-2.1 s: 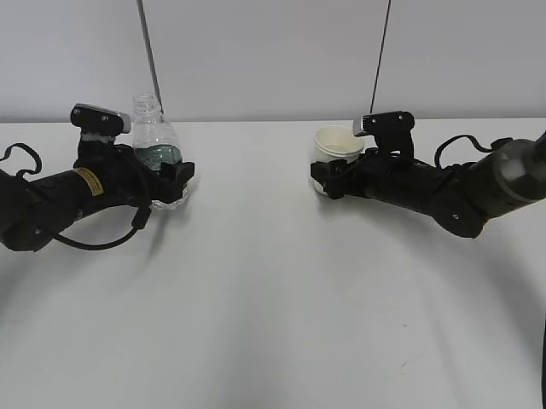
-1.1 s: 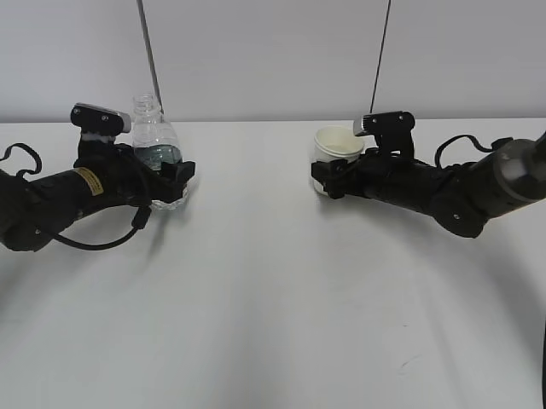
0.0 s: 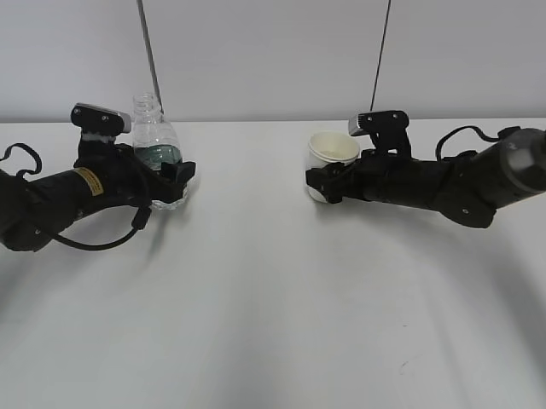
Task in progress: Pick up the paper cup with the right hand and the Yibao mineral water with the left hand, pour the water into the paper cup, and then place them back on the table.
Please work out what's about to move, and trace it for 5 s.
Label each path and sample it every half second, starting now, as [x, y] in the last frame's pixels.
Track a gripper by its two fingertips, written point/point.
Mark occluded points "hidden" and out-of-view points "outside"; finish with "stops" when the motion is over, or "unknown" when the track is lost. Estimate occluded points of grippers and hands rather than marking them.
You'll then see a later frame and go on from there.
robot's left gripper: [159, 157]/[189, 167] [159, 157]/[189, 167] [159, 157]/[189, 167] [159, 157]/[190, 168] [160, 157]/[190, 168] [160, 157]/[190, 168] [160, 157]/[190, 168] [159, 157]/[190, 168] [158, 156]/[191, 168] [156, 146]/[190, 157] [158, 137]/[192, 148]
robot's right gripper: [313, 178]/[342, 171] [313, 178]/[341, 172] [310, 182]/[342, 174] [315, 181]/[347, 171] [316, 191]/[344, 184] [318, 192]/[346, 184] [324, 192]/[353, 183] [327, 190]/[357, 181] [327, 189]/[357, 182] [327, 177]/[358, 172] [329, 158]/[360, 152]

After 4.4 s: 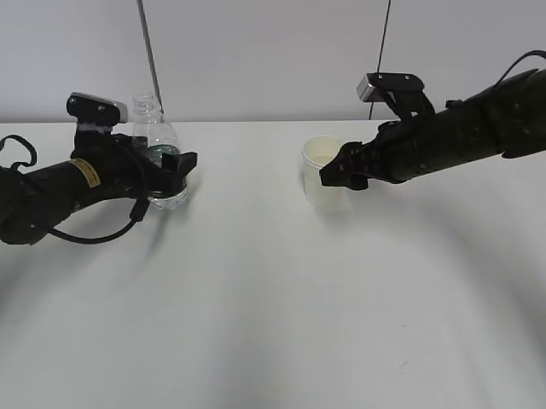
robot's left gripper: [157, 146]/[190, 158] [153, 137]/[187, 147] [156, 124]/[191, 135] [141, 93]/[179, 102] [105, 57]/[148, 61] [40, 76]/[91, 72] [1, 120]/[57, 117] outside/[23, 154] outside outside outside
robot's right gripper: [327, 179]/[357, 173] [329, 158]/[360, 152] [332, 137]/[364, 131] [338, 117]/[372, 111] [354, 88]/[392, 82] [382, 20]/[424, 14] [383, 19]/[426, 13] [400, 12]/[446, 5] [426, 20]/[476, 12] [430, 9]/[481, 2] [429, 10]/[480, 2]

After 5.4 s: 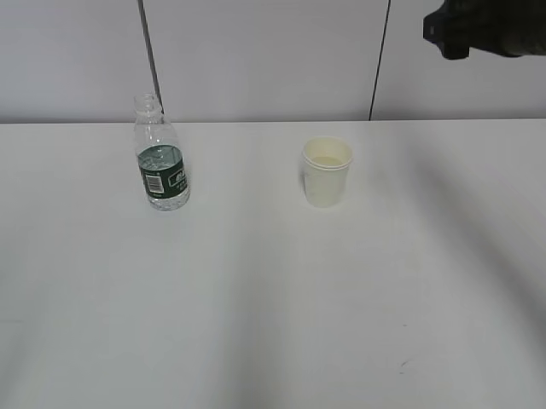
robot's right gripper: [428, 35]/[477, 27] [434, 59]/[484, 51] [444, 70]/[495, 60] [484, 92]/[542, 83] [489, 148]/[544, 144] [539, 205]/outside outside [330, 22]/outside outside stops

